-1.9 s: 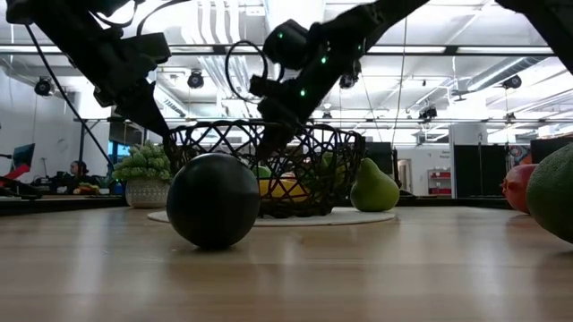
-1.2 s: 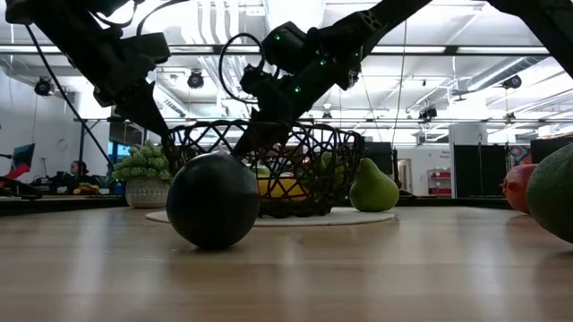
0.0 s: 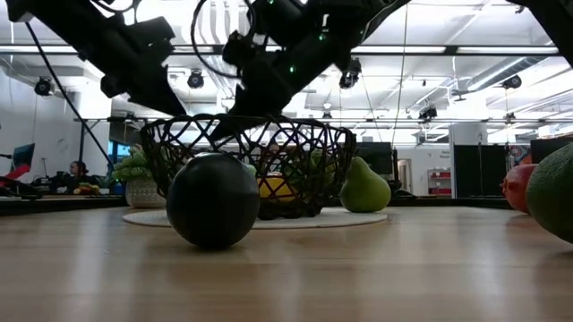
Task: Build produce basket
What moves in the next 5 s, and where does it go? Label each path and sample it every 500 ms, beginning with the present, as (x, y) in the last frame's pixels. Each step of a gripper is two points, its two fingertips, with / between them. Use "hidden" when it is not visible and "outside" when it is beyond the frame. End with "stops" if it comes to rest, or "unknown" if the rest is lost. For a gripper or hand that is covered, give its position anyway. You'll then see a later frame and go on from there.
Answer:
robot's left gripper: (184, 113)/(185, 113) (220, 21)/(220, 21) (251, 30)/(251, 30) (254, 28)/(254, 28) (253, 32)/(253, 32) (255, 18)/(255, 18) (244, 69)/(244, 69) (227, 112)/(227, 112) (233, 113)/(233, 113) (240, 105)/(240, 105) (239, 105)/(239, 105)
robot's right gripper: (213, 135)/(213, 135) (235, 86)/(235, 86) (250, 67)/(250, 67) (251, 73)/(251, 73) (254, 68)/(254, 68) (281, 59)/(281, 59) (305, 63)/(305, 63) (304, 64)/(304, 64) (306, 69)/(306, 69) (301, 77)/(301, 77) (299, 80)/(299, 80)

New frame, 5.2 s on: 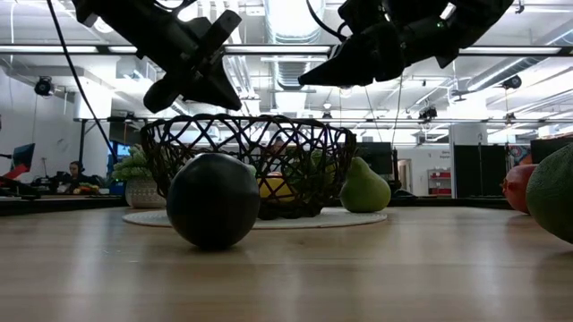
black wire basket: (249, 166) (249, 166) (249, 166) (249, 166) (249, 166) (249, 166) (252, 166) (260, 167) stops
round white placemat: (255, 217) (255, 217) (255, 217) (255, 217) (255, 217) (255, 217) (258, 217) (267, 217) stops
green pear: (364, 188) (364, 188) (364, 188) (364, 188) (364, 188) (364, 188) (367, 188) (375, 188) stops
green artichoke: (310, 174) (310, 174) (310, 174) (310, 174) (310, 174) (310, 174) (313, 174) (320, 174) (325, 174) (325, 174) (320, 174)
robot's left gripper: (239, 106)/(239, 106) (240, 99)/(240, 99) (241, 100)/(241, 100) (219, 124)/(219, 124) (226, 129)/(226, 129) (211, 142)/(229, 135) (193, 163)/(220, 161) (197, 161)/(224, 160) (203, 160)/(236, 155) (204, 160)/(244, 154) (201, 176)/(239, 178)
robot's right gripper: (299, 81)/(299, 81) (300, 81)/(300, 81) (301, 83)/(301, 83) (300, 82)/(300, 82) (303, 89)/(303, 89) (305, 93)/(305, 93) (306, 94)/(306, 94) stops

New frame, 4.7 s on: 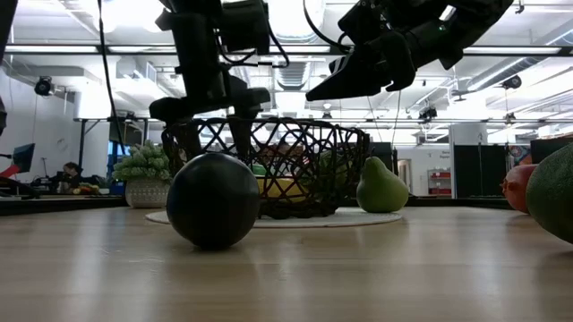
dark red apple: hidden hidden (239, 153) (256, 70) (264, 42) (263, 34) (270, 16) (274, 8) (274, 10) (274, 29) (267, 88)
robot's left gripper: (202, 162)/(241, 159) (203, 182)/(241, 185) (226, 151)/(255, 153) (254, 58)/(272, 64) (256, 45)/(273, 57) (253, 31)/(274, 42) (258, 15)/(281, 22) (262, 6)/(288, 7) (262, 7)/(288, 8) (260, 12)/(287, 17) (231, 16)/(250, 18)
robot's right gripper: (307, 97)/(307, 97) (307, 97)/(307, 97) (307, 97)/(307, 97) (306, 55)/(306, 55) (296, 2)/(295, 6) outside/(288, 20) outside/(279, 7) outside/(269, 6) outside/(270, 5) outside/(270, 18) (276, 51)/(282, 70)

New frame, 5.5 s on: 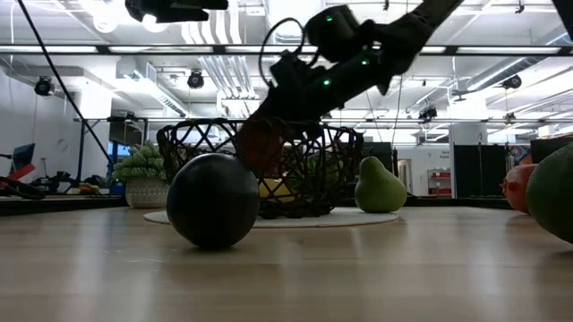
dark red apple: (261, 147) (257, 157) (245, 171) (239, 173) (239, 173) (239, 173) (237, 171) (238, 165) (239, 158) (226, 152) (191, 146)
green artichoke: (317, 174) (317, 174) (317, 174) (317, 174) (317, 174) (317, 174) (316, 174) (313, 174) (311, 174) (308, 174) (304, 174)
robot's left gripper: (206, 14)/(224, 5) (206, 15)/(224, 7) (206, 17)/(224, 7) (207, 21)/(226, 10) (234, 94)/(257, 70) (216, 145)/(248, 123) (207, 169)/(239, 155) (219, 165)/(248, 152) (235, 150)/(256, 138) (218, 134)/(237, 124) (188, 127)/(203, 122)
robot's right gripper: (245, 129)/(258, 139) (240, 143)/(254, 151) (240, 143)/(255, 152) (252, 118)/(262, 124) (314, 78)/(316, 83) (341, 60)/(340, 66) (341, 68)/(340, 74) (340, 68)/(339, 74) (343, 74)/(341, 78) (346, 82)/(344, 86) (346, 83)/(344, 86)

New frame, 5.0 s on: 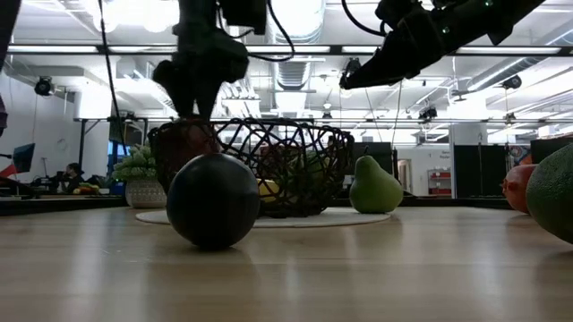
green pear: (374, 188) (374, 188) (374, 188) (374, 188) (374, 188) (374, 188) (374, 188) (374, 188) (374, 188) (365, 163) (351, 121)
dark red apple: (191, 146) (216, 163) (229, 169) (234, 168) stops
robot's left gripper: (188, 127)/(203, 122) (218, 147)/(231, 144) (239, 158)/(252, 155) (241, 159)/(255, 155) (243, 138)/(257, 134) (279, 31)/(286, 13) outside outside outside outside outside
robot's right gripper: (346, 83)/(344, 86) (348, 86)/(345, 88) (348, 86)/(345, 88) (349, 88)/(346, 90) (348, 88)/(346, 91) (345, 80)/(345, 87) (347, 75)/(350, 88) (379, 122)/(379, 124) (371, 157)/(375, 155) (359, 177)/(364, 177) (373, 167)/(377, 166)

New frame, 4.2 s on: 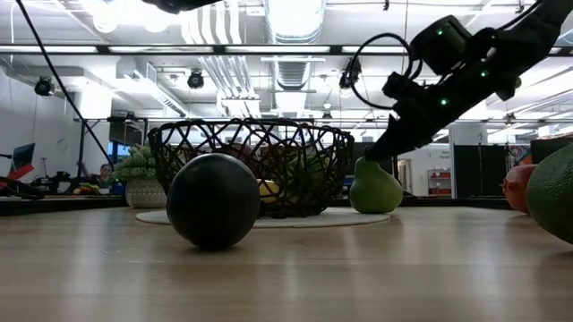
green pear: (374, 188) (359, 146) (345, 105) (312, 99) (275, 139) (272, 158) (274, 165) (278, 167) (283, 171) stops
robot's left gripper: outside outside outside outside outside outside outside outside outside (216, 7)/outside (246, 6)/outside
robot's right gripper: (365, 160)/(369, 160) (359, 176)/(362, 176) (375, 128)/(381, 127) (296, 74)/(305, 79) (256, 130)/(266, 130) (256, 141)/(267, 141) (254, 146)/(270, 145) (266, 152)/(270, 151) (276, 162)/(276, 162) (270, 99)/(270, 99) (301, 71)/(301, 71)

